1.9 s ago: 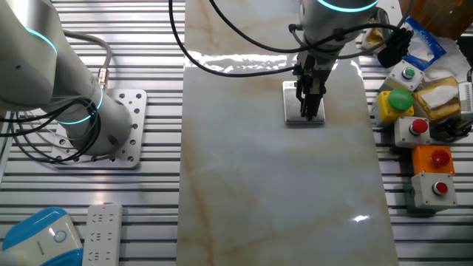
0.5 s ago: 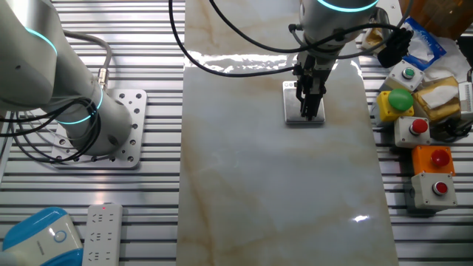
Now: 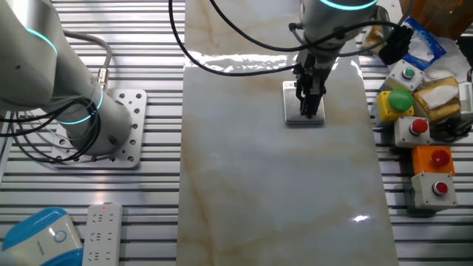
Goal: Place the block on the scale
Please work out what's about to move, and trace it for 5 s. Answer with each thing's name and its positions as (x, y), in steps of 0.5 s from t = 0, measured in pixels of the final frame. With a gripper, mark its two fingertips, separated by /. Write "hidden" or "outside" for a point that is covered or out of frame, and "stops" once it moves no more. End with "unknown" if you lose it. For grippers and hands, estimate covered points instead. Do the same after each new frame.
gripper: (301, 76)/(305, 113) (302, 86)/(304, 105) (303, 96)/(303, 96) (299, 85)/(299, 85) (291, 64)/(291, 64) (291, 63)/(291, 63) (318, 41)/(318, 41) (323, 35)/(323, 35) stops

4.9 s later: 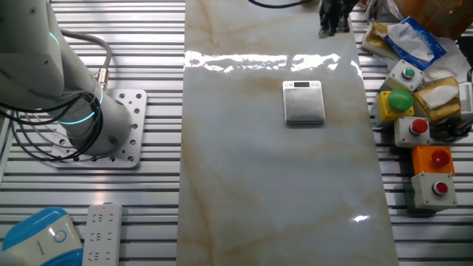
gripper: (322, 36)/(322, 36) (323, 36)/(323, 36) (322, 36)/(322, 36) (320, 36)/(320, 36) (311, 20)/(311, 20) outside outside outside outside outside outside

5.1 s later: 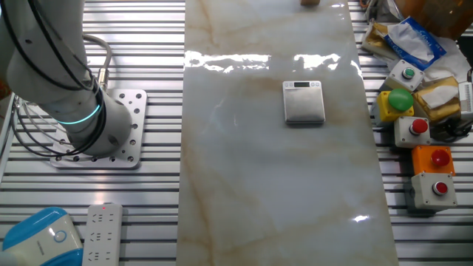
gripper: outside outside outside outside outside/(312, 2) outside/(312, 2) outside outside outside stops

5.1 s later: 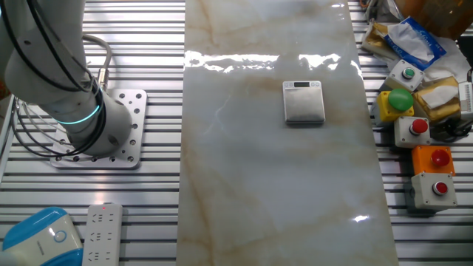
wooden block: hidden hidden hidden (308, 3) (308, 22) (309, 47) (312, 61) (314, 64) stops
gripper: outside outside outside outside/(310, 7) (301, 13)/(312, 30) (303, 40)/(315, 57) (307, 51)/(318, 69) (311, 54)/(319, 72) stops

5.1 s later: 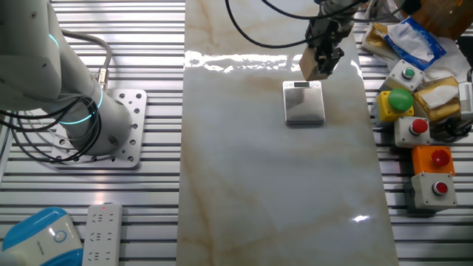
wooden block: (314, 64) (315, 64) (315, 68) (315, 74) (312, 80) (309, 90) (308, 94) (309, 96) stops
gripper: (310, 54)/(318, 72) (311, 53)/(318, 72) (313, 53)/(316, 72) (313, 59)/(317, 79) (308, 70)/(313, 90) (306, 81)/(311, 100) (306, 83)/(310, 103) stops

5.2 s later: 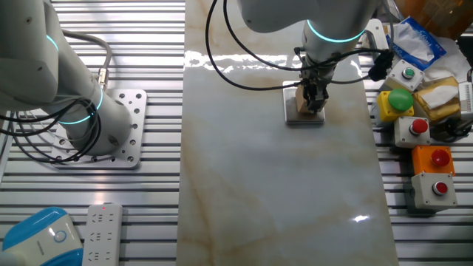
gripper: (306, 86)/(310, 106) (306, 86)/(310, 106) (306, 86)/(310, 106) (306, 86)/(310, 106) (306, 86)/(311, 107) (306, 84)/(311, 108) (305, 77)/(313, 111) (305, 76)/(313, 111) (304, 85)/(311, 113) (298, 93)/(307, 121) (300, 98)/(303, 119)

